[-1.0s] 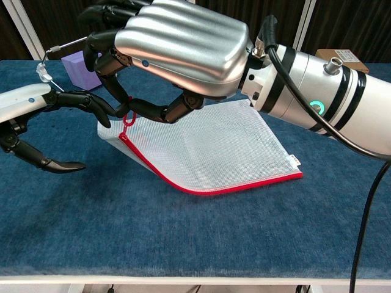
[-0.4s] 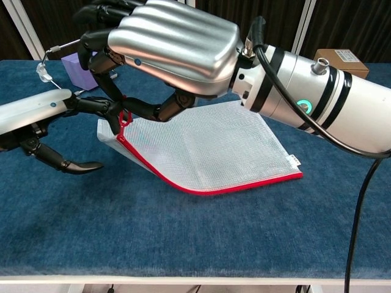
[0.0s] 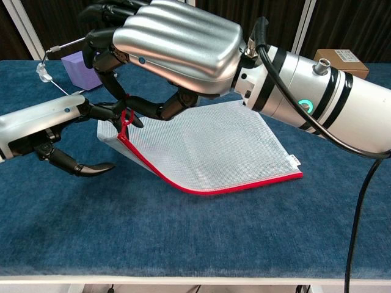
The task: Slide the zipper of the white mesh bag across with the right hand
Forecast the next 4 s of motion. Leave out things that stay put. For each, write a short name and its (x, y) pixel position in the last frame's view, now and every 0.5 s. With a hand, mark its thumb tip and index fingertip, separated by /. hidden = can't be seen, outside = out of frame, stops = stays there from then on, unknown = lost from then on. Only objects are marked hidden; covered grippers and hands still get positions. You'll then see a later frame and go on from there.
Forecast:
white mesh bag with red zipper: (199, 146) (198, 146) (197, 140) (183, 136) (172, 124) (158, 120) (152, 118) (172, 141) (177, 151)
left hand: (114, 165)/(124, 136) (119, 159)/(125, 140) (115, 147)/(114, 135) (103, 121)/(101, 112) (92, 95)/(91, 93) (77, 95)/(76, 93) (67, 102)/(67, 99) (73, 122)/(73, 101) outside
right hand: (126, 100)/(116, 112) (128, 103)/(117, 114) (137, 112)/(127, 124) (150, 128)/(141, 140) (157, 125)/(149, 137) (227, 130)/(219, 141) (323, 143)/(313, 152) (329, 156)/(298, 131) outside

